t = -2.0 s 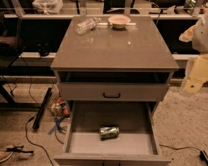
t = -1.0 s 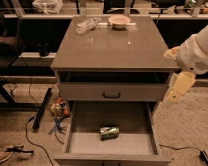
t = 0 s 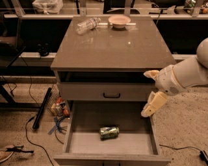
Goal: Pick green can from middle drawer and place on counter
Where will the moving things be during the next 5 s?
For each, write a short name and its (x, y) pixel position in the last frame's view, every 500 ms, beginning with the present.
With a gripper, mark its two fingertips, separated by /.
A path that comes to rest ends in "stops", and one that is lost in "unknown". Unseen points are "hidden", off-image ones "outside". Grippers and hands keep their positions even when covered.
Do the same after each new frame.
robot gripper: (144, 74)/(143, 115) (138, 83)/(138, 123) (132, 93)/(133, 130) (124, 103)/(126, 138) (119, 107)/(121, 141) (116, 109)/(119, 141) (114, 111)/(117, 141) (112, 114)/(115, 144) (110, 116)/(113, 146) (108, 120)/(110, 143) (108, 123)/(109, 140)

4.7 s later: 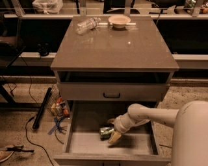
green can: (109, 132) (110, 132) (116, 130) (127, 127) (131, 125) (143, 115) (156, 100) (166, 86) (168, 79) (168, 59) (164, 51)
robot gripper: (107, 122)/(110, 142) (108, 124)/(109, 138) (115, 123)/(116, 136) (125, 120)/(127, 134) (130, 117)/(131, 132) (141, 107)/(143, 122) (154, 91)/(157, 109) (164, 77)/(167, 95) (166, 70)/(168, 88) (169, 51)/(167, 67) (165, 44)/(163, 57)

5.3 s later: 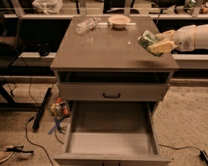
green can: (151, 43) (146, 42) (141, 41) (135, 40) (132, 41) (130, 41) (128, 40) (128, 40) (126, 41) (124, 43) (124, 42)
robot gripper: (152, 37)/(148, 48) (147, 36)/(143, 47) (143, 35)/(139, 46) (136, 35)/(131, 44) (133, 36)/(127, 44) (130, 36)/(125, 44) (129, 35)/(123, 42) (129, 35)/(123, 42) (128, 37)/(120, 45) (129, 39)/(120, 47) (135, 42)/(127, 49)

